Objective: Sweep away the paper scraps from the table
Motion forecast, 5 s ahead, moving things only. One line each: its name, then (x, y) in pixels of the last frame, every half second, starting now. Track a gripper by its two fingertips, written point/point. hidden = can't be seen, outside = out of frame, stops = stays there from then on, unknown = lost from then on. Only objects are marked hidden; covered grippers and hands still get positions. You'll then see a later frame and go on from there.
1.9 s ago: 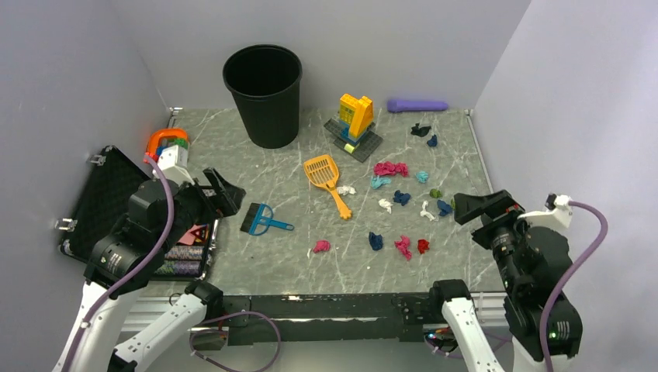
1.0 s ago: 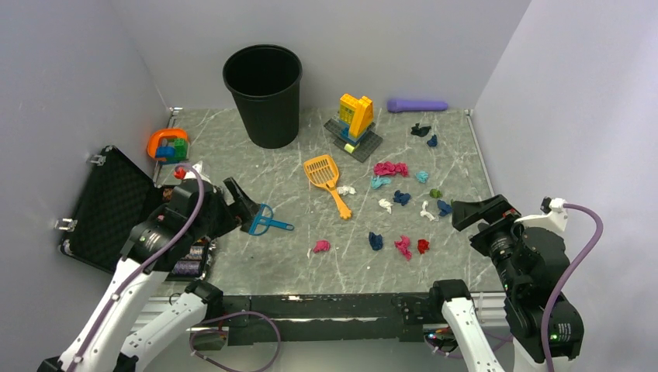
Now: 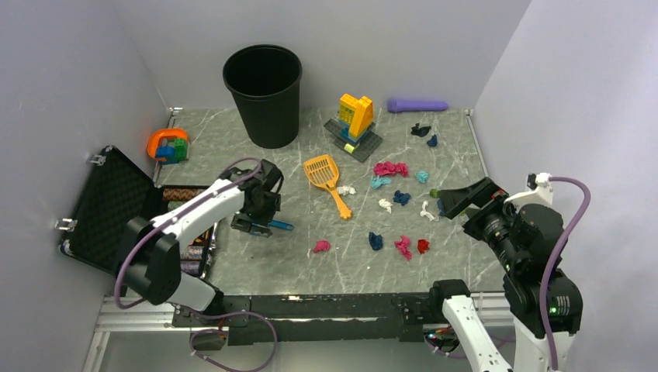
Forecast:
blue hand brush: (263, 220) (263, 220) (263, 220) (263, 218) (291, 193) (339, 173) (367, 174) (373, 173) stops
robot's left gripper: (270, 234)/(277, 212) (273, 229)/(277, 212) (270, 230)/(275, 214) (274, 225)/(276, 221) (302, 202)/(305, 198) (348, 181)/(350, 176) (377, 186)/(379, 181) (382, 186)/(384, 181) (382, 190)/(384, 185) stops
robot's right gripper: (442, 190)/(468, 207) (437, 187)/(465, 201) (437, 186)/(465, 200) (437, 186)/(465, 200) (396, 189)/(414, 201) (387, 182)/(404, 191) (390, 183)/(405, 188) (384, 189)/(396, 193) (382, 188)/(390, 190) stops

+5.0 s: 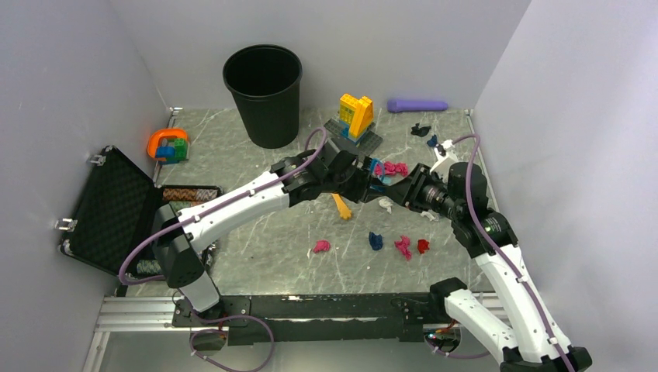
blue hand brush: (374, 176) (383, 179) (418, 197) (425, 208) (416, 186) (406, 150) (410, 142) (414, 137) (414, 137) (397, 151) (391, 157)
robot's left gripper: (385, 192)/(387, 187) (379, 202)/(386, 185) (294, 199)/(311, 172) (264, 219)/(291, 202) (262, 238)/(288, 226) (279, 233)/(304, 222) (325, 201)/(350, 194) (328, 206)/(347, 200) (331, 200)/(336, 198) (302, 206)/(307, 206) (303, 213)/(308, 215)
robot's right gripper: (384, 189)/(389, 191) (395, 188)/(396, 189) (429, 204)/(430, 205) (433, 218)/(434, 218) (409, 216)/(409, 217) (405, 158)/(406, 159) (415, 147)/(415, 147) (419, 142)/(419, 143) (420, 143)/(420, 144) (417, 152)/(418, 153) (396, 164)/(396, 164)

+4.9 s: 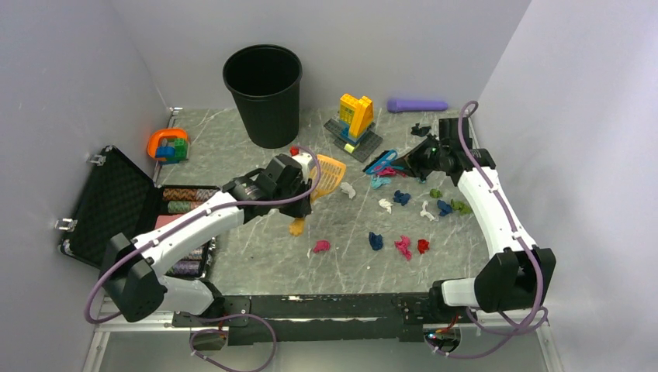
blue hand brush: (383, 163) (415, 138) (425, 137) (424, 150) (418, 174) (448, 147) hidden hidden (433, 172) (464, 192) (455, 200)
orange slotted scoop: (319, 187) (310, 195) (304, 196) (301, 195) (298, 196) (300, 200) (302, 202) (304, 200) (305, 199) (305, 201) (302, 204)
black paper scrap: (421, 129) (421, 130) (420, 140) (418, 154) (407, 181) (400, 187) (400, 187) (383, 186) (374, 186) (373, 186) (368, 186)
small dark blue paper scrap: (433, 141) (433, 141) (430, 147) (426, 157) (423, 180) (439, 181) (439, 181) (403, 172) (385, 168) stops
pink paper scrap: (400, 170) (400, 170) (400, 170) (400, 170) (396, 173) (397, 179) (397, 179) (383, 177) (375, 176) stops
light blue paper scrap: (380, 182) (380, 182) (380, 182) (380, 182) (379, 182) (377, 182) (377, 182) (365, 181) (358, 181) stops
small light blue paper scrap: (422, 177) (422, 177) (422, 177) (422, 177) (421, 185) (417, 192) (417, 192) (397, 190) (386, 189) (384, 189) (380, 190)
white paper scrap: (386, 204) (386, 204) (386, 204) (386, 204) (386, 204) (386, 204) (386, 205) (384, 206) (383, 207) (380, 207) (371, 209)
dark blue paper scrap: (402, 197) (402, 197) (402, 197) (402, 197) (402, 197) (400, 199) (400, 199) (390, 197) (385, 196) (381, 197) (371, 197)
dark blue paper scrap: (444, 208) (444, 208) (444, 208) (444, 208) (444, 208) (444, 208) (444, 208) (444, 208) (444, 208) (436, 207) (416, 206)
small green paper scrap: (436, 193) (436, 193) (436, 193) (436, 193) (436, 193) (436, 193) (436, 193) (424, 199) (418, 201) (412, 202) (394, 202)
robot's left gripper: (305, 209)/(310, 210) (295, 219)/(300, 220) (286, 220)/(291, 221) (286, 214)/(291, 216) (284, 220)/(288, 222) (284, 224)/(289, 226) stops
robot's right gripper: (394, 164)/(394, 165) (424, 137)/(424, 138) (437, 120)/(437, 121) (432, 130)/(432, 131) (423, 177)/(422, 178) (457, 145)/(457, 146) (461, 168)/(462, 168) (401, 173)/(402, 173) (444, 168)/(445, 168) (469, 198)/(470, 198) (401, 180)/(402, 180)

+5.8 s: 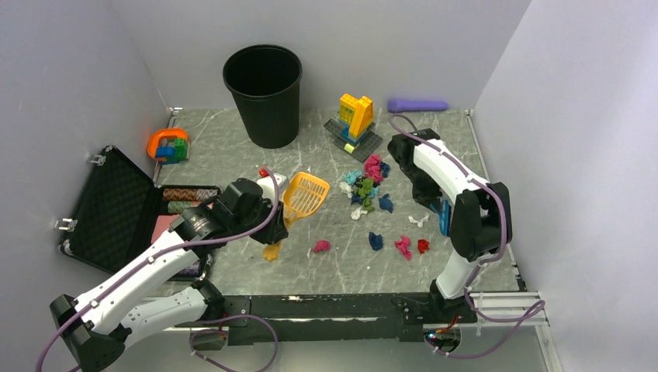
blue hand brush: (443, 214) (429, 214) (414, 209) (440, 241) (374, 212) (336, 199) (296, 245) (336, 211) (315, 191) (314, 184) (349, 170)
orange slotted scoop: (298, 208) (291, 211) (283, 215) (279, 218) (280, 219) (276, 214) (267, 201) (271, 197) (275, 196) (279, 198) (295, 215)
white paper scrap: (358, 213) (355, 214) (353, 215) (353, 215) (353, 215) (343, 215) (344, 216) (350, 212) (352, 212) stops
thin white paper scrap: (418, 220) (398, 213) (374, 206) (373, 206) hidden (353, 207) (353, 209) (356, 206) (359, 204) (360, 205) (365, 208)
small green paper scrap: (367, 203) (365, 203) (363, 203) (363, 203) (360, 202) (347, 202) (350, 206) (353, 203) (355, 199) (356, 200) (364, 201)
dark blue paper scrap: (375, 240) (375, 240) (375, 240) (375, 240) (349, 230) (320, 214) hidden hidden (337, 204) (339, 202) (349, 202)
pink paper scrap: (403, 247) (403, 247) (403, 247) (403, 247) (359, 226) (326, 200) hidden (321, 203) (325, 201) (325, 201) (339, 194)
red paper scrap: (423, 246) (423, 246) (423, 246) (423, 246) (367, 212) (319, 187) hidden hidden (315, 185) (319, 186) (338, 182)
small pink paper scrap: (322, 247) (322, 247) (322, 247) (322, 247) (322, 247) (322, 247) (322, 246) (348, 223) (356, 224) stops
robot's left gripper: (283, 231)/(287, 234) (278, 233)/(282, 235) (268, 241)/(272, 242) (264, 244)/(268, 246) (264, 245)/(268, 247) (263, 236)/(268, 238) (257, 225)/(263, 226) (259, 217)/(264, 218) (263, 214)/(268, 215) (266, 215)/(271, 216) (280, 231)/(285, 233)
robot's right gripper: (439, 210)/(440, 210) (379, 188)/(380, 188) (415, 202)/(416, 202) (438, 236)/(439, 236) (378, 211)/(379, 212) (351, 189)/(352, 190) (305, 240)/(306, 239) (336, 209)/(337, 208) (319, 185)/(320, 185) (322, 183)/(323, 183) (351, 161)/(352, 161)

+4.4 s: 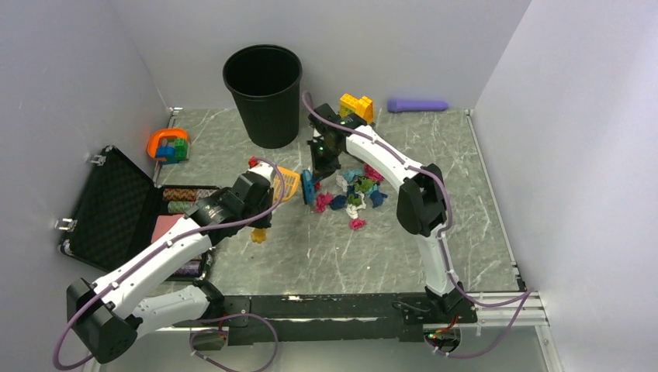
blue hand brush: (309, 186) (343, 169) (393, 178) (387, 186) (370, 194) (353, 201) (378, 180) (400, 166) (400, 167) (395, 171) (390, 170)
orange slotted scoop: (278, 196) (293, 214) (308, 227) (315, 228) (321, 227) (327, 225) (328, 210) (331, 173) (306, 123) (278, 80) (273, 58)
black paper scrap: (353, 189) (356, 189) (355, 189) hidden hidden hidden hidden hidden (325, 185) stops
small light blue paper scrap: (372, 189) (372, 189) (372, 189) hidden hidden hidden hidden hidden (337, 184) stops
white paper scrap: (342, 184) (349, 181) (349, 181) hidden hidden hidden hidden hidden (314, 181) stops
white paper scrap: (352, 212) (356, 214) (356, 214) (351, 215) (345, 217) (339, 219) (338, 204) (342, 164) (317, 115) (283, 69) (267, 51)
thin white paper scrap: (359, 204) (365, 208) (365, 208) (356, 209) (346, 211) (336, 213) (335, 194) (338, 157) (312, 108) (281, 64) (268, 45)
dark blue paper scrap: (352, 193) (355, 196) (355, 196) (352, 200) (348, 205) (345, 210) (346, 195) (347, 151) (315, 101) (276, 61) (258, 50)
dark blue paper scrap: (377, 197) (377, 197) (377, 197) (368, 197) (358, 197) (347, 197) (337, 196) (333, 167) (304, 115) (276, 81) hidden
small green paper scrap: (355, 199) (364, 201) (364, 201) hidden hidden hidden hidden (337, 160) (310, 110) (281, 74) hidden
large green paper scrap: (364, 185) (366, 185) (366, 185) hidden hidden hidden hidden (331, 198) stops
dark blue paper scrap: (337, 202) (348, 202) (349, 202) (343, 207) (337, 212) (330, 218) stops
pink paper scrap: (323, 201) (339, 194) (339, 194) hidden hidden hidden hidden (317, 199) stops
red paper scrap: (317, 186) (338, 182) (339, 182) hidden hidden hidden hidden hidden (303, 184) stops
robot's left gripper: (265, 215)/(270, 215) (279, 228)/(284, 230) (291, 238)/(295, 240) (303, 245)/(307, 247) (310, 240)/(314, 243) (310, 237)/(314, 240) (309, 224)/(313, 227) (314, 185)/(319, 188) (293, 142)/(298, 143) (273, 101)/(277, 100) (279, 90)/(279, 86)
robot's right gripper: (316, 180)/(317, 180) (349, 165)/(350, 165) (395, 170)/(396, 170) (385, 187)/(386, 187) (352, 198)/(353, 198) (354, 196)/(355, 195) (372, 173)/(373, 173) (403, 164)/(404, 164) (401, 166)/(402, 166) (397, 170)/(398, 170) (391, 168)/(392, 168)

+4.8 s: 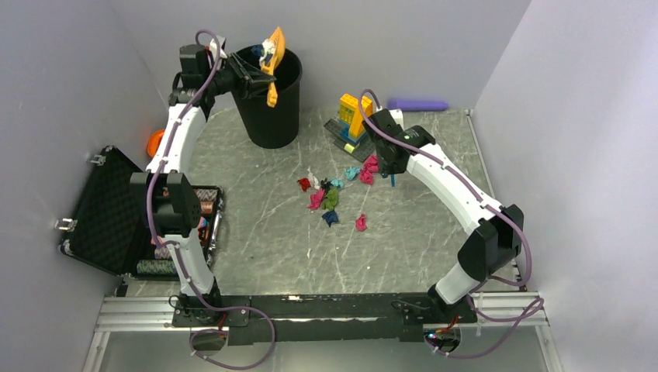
blue hand brush: (392, 171) (387, 169) (380, 166) (378, 158) (385, 150) (390, 146) (399, 144) (408, 141) (409, 146) (385, 161) (360, 175)
orange slotted scoop: (272, 61) (273, 53) (289, 66) (284, 117) (257, 171) (246, 183) (257, 188) (268, 192) (279, 201) (282, 213) (286, 225)
small dark blue paper scrap: (385, 171) (385, 171) (385, 171) (385, 171) (385, 171) (385, 171) (387, 174) (390, 176) (385, 179) (366, 182) (347, 185)
pink paper scrap: (372, 163) (372, 163) (372, 164) (372, 164) (372, 164) (373, 166) (375, 174) (376, 182) (373, 187) (362, 191) (351, 195)
pink paper scrap: (366, 177) (366, 177) (366, 177) (366, 177) (366, 177) (366, 179) (367, 187) (368, 194) (367, 199) (362, 201) (358, 204)
light blue paper scrap: (352, 173) (352, 173) (352, 173) (352, 173) (352, 173) (351, 175) (351, 183) (350, 190) (347, 195) (339, 198) (331, 200)
robot's left gripper: (274, 83)/(275, 79) (276, 75)/(274, 71) (280, 81)/(279, 76) (293, 134)/(297, 132) (247, 193)/(252, 192) (235, 202)/(241, 202) (243, 206)/(249, 206) (253, 208)/(258, 208) (267, 223)/(272, 224) (267, 238)/(272, 239) (271, 244)/(275, 246)
robot's right gripper: (393, 170)/(395, 169) (388, 168)/(389, 168) (387, 167)/(388, 167) (380, 160)/(381, 160) (392, 155)/(393, 155) (386, 147)/(386, 147) (377, 176)/(377, 177) (389, 161)/(390, 162) (427, 160)/(427, 160) (384, 176)/(385, 176) (355, 182)/(356, 181)

